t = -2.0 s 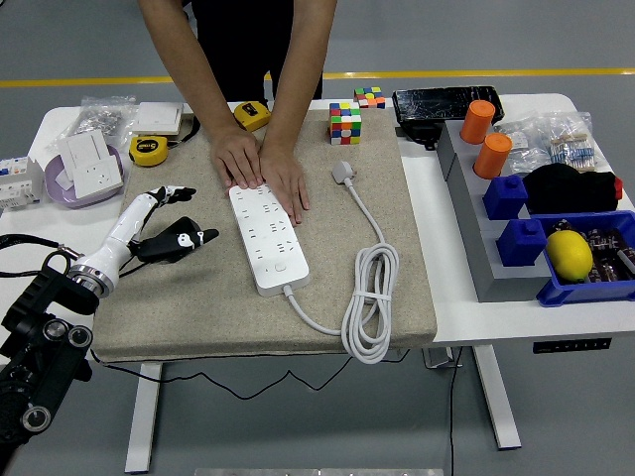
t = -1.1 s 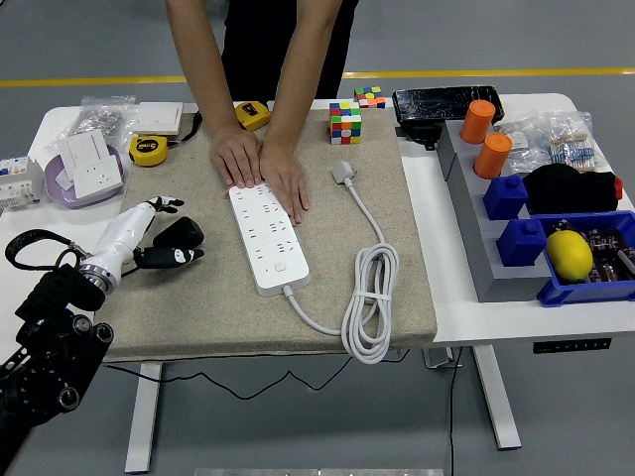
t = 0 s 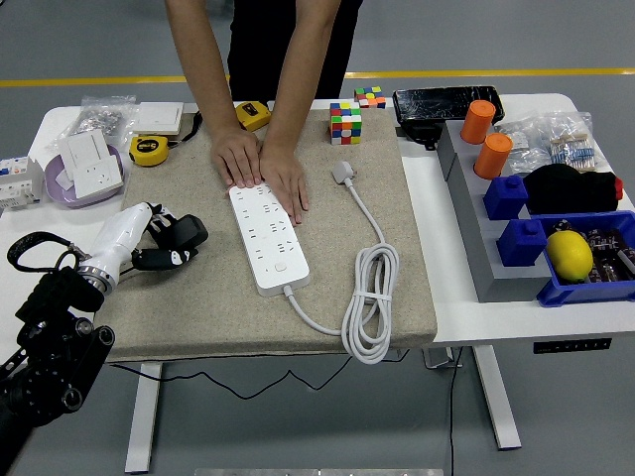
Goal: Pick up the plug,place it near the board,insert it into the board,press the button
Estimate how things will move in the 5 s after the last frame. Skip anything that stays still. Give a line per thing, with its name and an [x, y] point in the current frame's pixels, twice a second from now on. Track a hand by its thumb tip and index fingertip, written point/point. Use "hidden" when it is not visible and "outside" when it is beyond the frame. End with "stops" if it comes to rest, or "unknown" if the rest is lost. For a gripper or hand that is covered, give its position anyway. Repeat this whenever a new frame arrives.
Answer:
black power adapter plug: [184, 234] [205, 212] [245, 222] [239, 227] [234, 229] stops
black and white robot hand: [195, 252]/[176, 220] [218, 231]/[198, 197] [255, 242]/[239, 203] [248, 248]/[233, 208] [243, 252]/[229, 211] stops

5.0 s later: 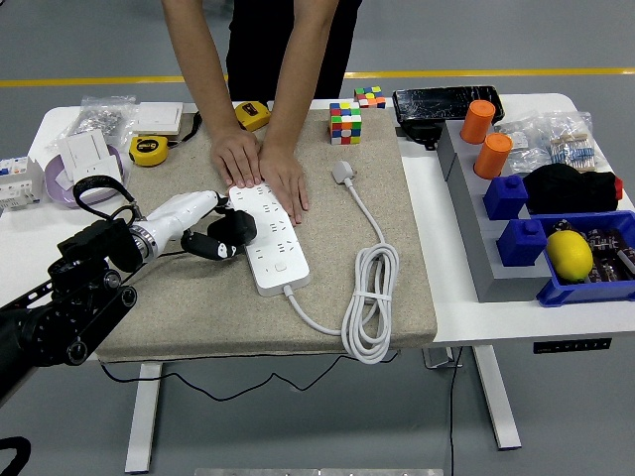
black and white robot hand: [243, 251]/[233, 210] [243, 249]/[235, 209] [247, 258]/[241, 210] [256, 234]/[242, 185] [224, 152]/[199, 119] [217, 184]/[201, 163] [240, 233]/[224, 205] [256, 242]/[241, 214] [268, 242]/[254, 212] [276, 243]/[263, 211] [288, 249]/[275, 215]

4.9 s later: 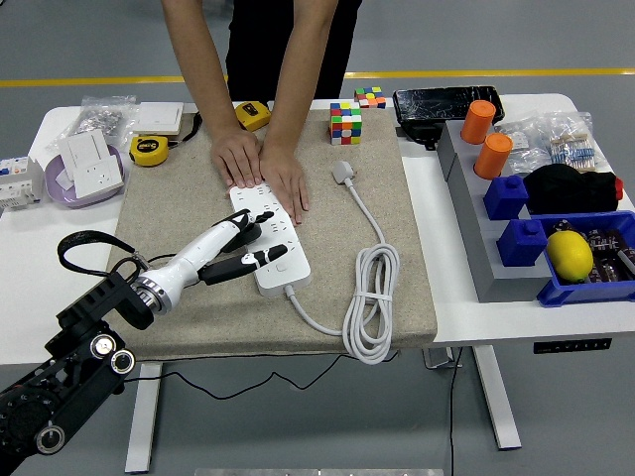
black and white robot hand: [286, 248]/[273, 213] [295, 256]/[282, 220] [305, 261]/[294, 224] [311, 268]/[298, 219] [288, 277]/[288, 240] [267, 282]/[283, 258] [270, 288]/[288, 261] [268, 291]/[286, 271] [268, 286]/[285, 266] stops

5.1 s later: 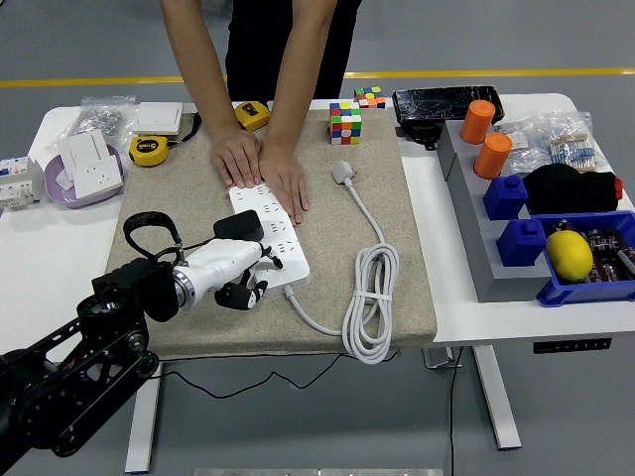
black and white robot hand: [265, 284]/[281, 267] [266, 286]/[283, 269] [267, 268]/[284, 251] [291, 236]/[291, 189] [288, 262]/[281, 194] [276, 286]/[285, 233] [270, 287]/[285, 267] [269, 284]/[286, 262] [266, 286]/[284, 261] [268, 288]/[286, 261] [266, 293]/[285, 267]

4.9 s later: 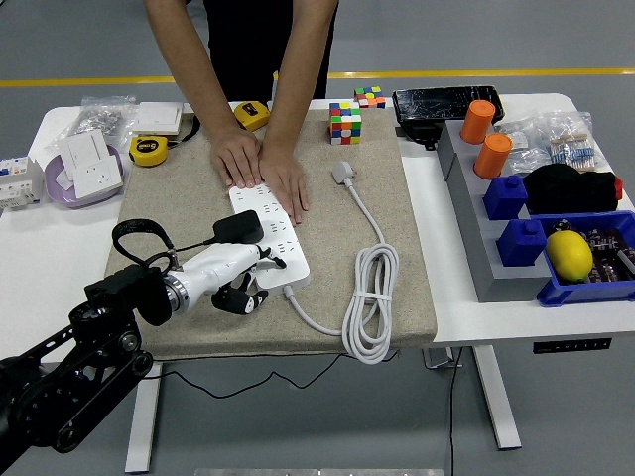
black and white robot hand: [266, 293]/[285, 267] [265, 294]/[285, 267] [257, 233]/[271, 205] [171, 173]/[166, 149] [65, 134]/[63, 126] [53, 132]/[66, 138] [83, 147]/[73, 133] [109, 164]/[84, 136] [119, 168]/[87, 131] [136, 176]/[103, 130] [151, 189]/[120, 136]
human hand on the left: [257, 159]/[259, 183] [257, 159]/[259, 183] [254, 140]/[254, 159] [254, 178]/[259, 206] [257, 209]/[266, 233] [255, 207]/[264, 232] [255, 208]/[265, 235] [255, 208]/[266, 236] [255, 208]/[266, 234] [257, 202]/[266, 228] [254, 169]/[256, 195]
human hand on the right: [246, 179]/[294, 225] [240, 180]/[294, 225] [234, 182]/[294, 225] [232, 182]/[294, 225] [232, 181]/[293, 223] [232, 181]/[289, 212] [232, 181]/[285, 213] [232, 181]/[285, 213] [232, 181]/[285, 213] [232, 181]/[286, 215] [234, 181]/[291, 221]

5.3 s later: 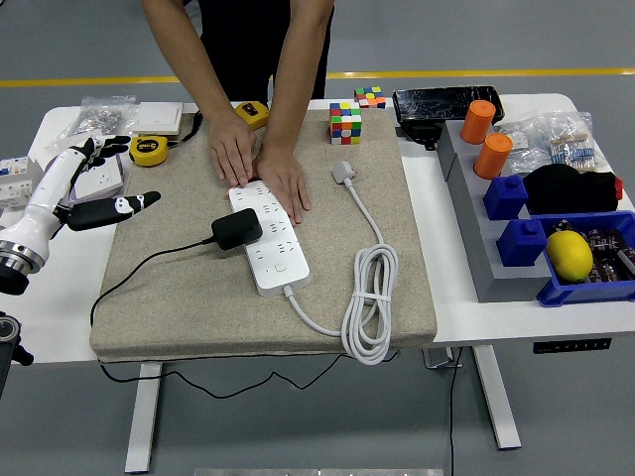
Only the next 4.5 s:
black power adapter plug: [237, 229] [237, 229] [237, 229] [237, 229] [237, 228] [239, 227] [231, 218] [206, 211] [192, 233] [195, 245]
black and white robot hand: [159, 195]/[129, 139] [227, 221]/[210, 166] [258, 239]/[250, 191] [259, 249]/[248, 205] [253, 246]/[239, 210] [254, 242]/[238, 210] [247, 233]/[230, 201] [225, 225]/[204, 193] [213, 247]/[194, 211] [217, 225]/[196, 187]
human hand on the left: [253, 152]/[250, 178] [257, 156]/[256, 180] [258, 156]/[256, 180] [258, 156]/[256, 180] [258, 156]/[256, 180] [258, 156]/[256, 180] [258, 156]/[256, 180] [258, 156]/[256, 180] [258, 156]/[256, 180] [238, 111]/[237, 126]
human hand on the right: [234, 180]/[294, 225] [236, 179]/[294, 225] [236, 179]/[294, 225] [236, 179]/[294, 225] [236, 179]/[294, 225] [236, 179]/[294, 225] [236, 179]/[294, 225] [236, 179]/[294, 225] [236, 179]/[294, 225] [232, 173]/[299, 213]

